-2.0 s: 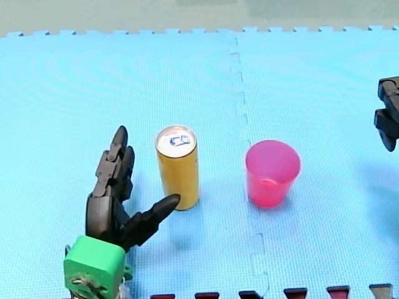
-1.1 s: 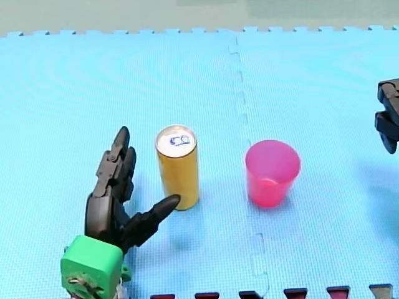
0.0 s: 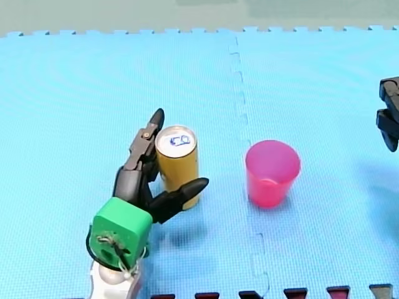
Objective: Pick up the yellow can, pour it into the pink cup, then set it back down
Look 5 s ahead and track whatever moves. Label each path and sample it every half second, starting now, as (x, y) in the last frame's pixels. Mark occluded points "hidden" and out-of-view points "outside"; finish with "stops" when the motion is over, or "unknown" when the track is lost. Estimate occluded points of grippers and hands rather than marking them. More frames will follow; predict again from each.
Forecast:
robot's left hand: (183, 151) (191, 148) (193, 150) (190, 153) (186, 164) (187, 163) (184, 155) (184, 153) (191, 155) (194, 157) (189, 151)
robot's right hand: (380, 126) (381, 125) (382, 125) (383, 127) (387, 127) (392, 127) (391, 128) (389, 129) (388, 131) (388, 137) (390, 139)

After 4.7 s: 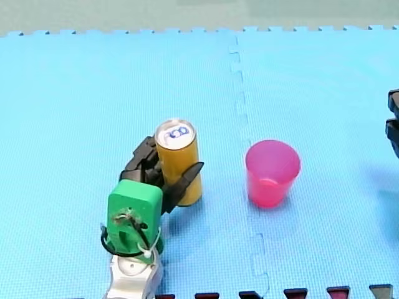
yellow can: (180, 162) (172, 160) (166, 156) (166, 142) (173, 133) (186, 121) (202, 107) (208, 106) (207, 106) (210, 103) (225, 96)
robot's left hand: (193, 154) (190, 152) (183, 152) (180, 135) (184, 129) (198, 120) (216, 107) (217, 111) (211, 111) (206, 109) (222, 93)
robot's right hand: (389, 138) (390, 140) (386, 139) (379, 140) (377, 143) (374, 144) (370, 146) (368, 149) (364, 151) (362, 151) (360, 152)

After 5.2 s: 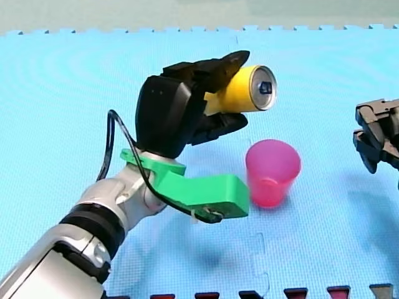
yellow can: (234, 92) (241, 100) (239, 104) (235, 104) (216, 101) (200, 99) (195, 116) (185, 131) (169, 161) (159, 162) (157, 160)
robot's left hand: (232, 92) (239, 99) (236, 101) (233, 100) (214, 101) (207, 100) (208, 115) (200, 120) (184, 152) (165, 161) (165, 157)
robot's right hand: (359, 152) (357, 153) (356, 152) (358, 152) (362, 153) (367, 153) (368, 153) (372, 148) (378, 148) (382, 148) (386, 146)

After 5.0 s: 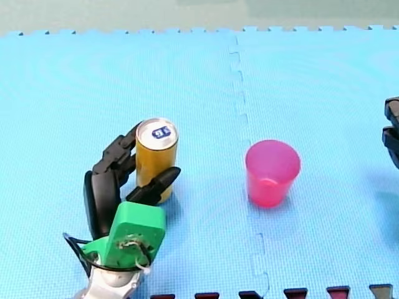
robot's left hand: (165, 158) (170, 157) (170, 157) (171, 158) (155, 154) (156, 156) (158, 153) (157, 153) (154, 155) (142, 165) (131, 170)
robot's right hand: (386, 146) (389, 144) (389, 140) (389, 140) (389, 140) (388, 140) (388, 140) (389, 141) (388, 140) stops

